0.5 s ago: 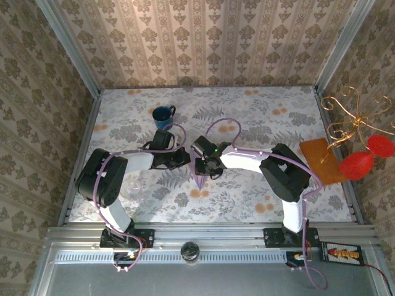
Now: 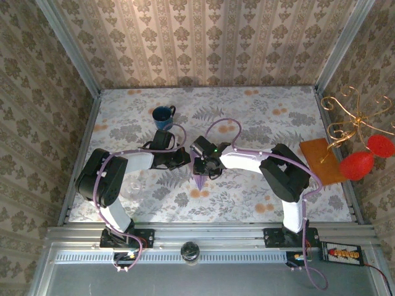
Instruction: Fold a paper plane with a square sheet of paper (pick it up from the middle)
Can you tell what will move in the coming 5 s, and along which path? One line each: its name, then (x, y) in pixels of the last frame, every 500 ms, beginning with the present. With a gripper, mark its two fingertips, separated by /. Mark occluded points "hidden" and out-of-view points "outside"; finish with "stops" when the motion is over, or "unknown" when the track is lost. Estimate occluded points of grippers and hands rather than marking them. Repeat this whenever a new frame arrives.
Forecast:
purple paper plane: (199, 169) (207, 160) (215, 150) (222, 143) (222, 141) (223, 138) (223, 136) (223, 134) stops
robot's left gripper: (191, 161)/(191, 161) (190, 161)/(191, 161) (181, 158)/(187, 155) (164, 155)/(176, 149) (163, 158)/(177, 151) (164, 161)/(178, 154) (163, 161)/(178, 154) (156, 151)/(171, 144) (125, 137)/(144, 129) (105, 151)/(127, 143) (110, 149)/(131, 144)
robot's right gripper: (198, 170)/(205, 171) (200, 172)/(204, 172) (205, 169)/(207, 169) (224, 143)/(225, 143) (224, 144)/(228, 144) (223, 146)/(229, 145) (223, 142)/(231, 141) (223, 138)/(233, 138) (236, 131)/(255, 132) (271, 142)/(295, 146) (277, 143)/(300, 148)

